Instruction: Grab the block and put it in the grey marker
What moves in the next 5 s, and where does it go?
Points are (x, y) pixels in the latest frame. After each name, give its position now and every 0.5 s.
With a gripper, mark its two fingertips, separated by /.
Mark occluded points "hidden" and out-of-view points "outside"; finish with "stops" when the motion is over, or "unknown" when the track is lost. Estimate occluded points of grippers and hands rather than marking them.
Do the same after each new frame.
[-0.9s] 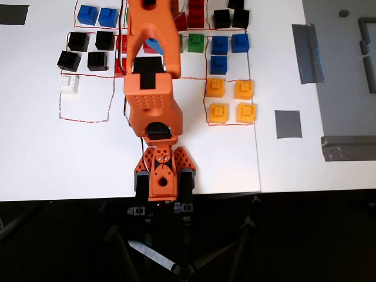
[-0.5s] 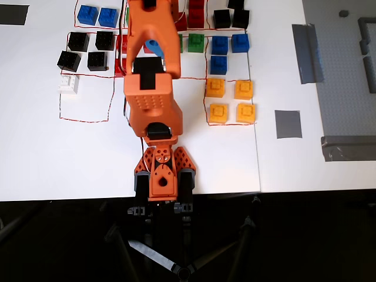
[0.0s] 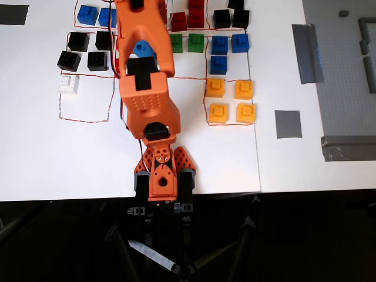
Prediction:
white block: (69, 84) (69, 84) (69, 84) (69, 84) (69, 84) (69, 84) (69, 84) (69, 84) (69, 84) (67, 80) (107, 66)
robot gripper: (150, 58)/(149, 36) (126, 67)/(119, 45) (91, 78)/(78, 58) (66, 85)/(54, 65) (67, 89)/(56, 67) (69, 92)/(59, 70) (70, 95)/(61, 73) (72, 93)/(63, 75) (72, 91)/(64, 76) (70, 88)/(62, 72) (113, 74)/(103, 58)

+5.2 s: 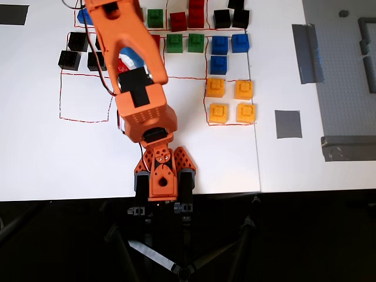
white block: (129, 60) hidden hidden hidden hidden hidden hidden hidden (296, 123) stops
robot gripper: (136, 67)/(126, 51) (218, 73)/(226, 58) (273, 99)/(287, 88) (288, 123)/(303, 115) (286, 127)/(303, 119) (286, 131)/(307, 121) (257, 111)/(276, 98) (219, 83)/(232, 65) (184, 58)/(193, 37) (173, 59)/(178, 37) (162, 59)/(164, 38)

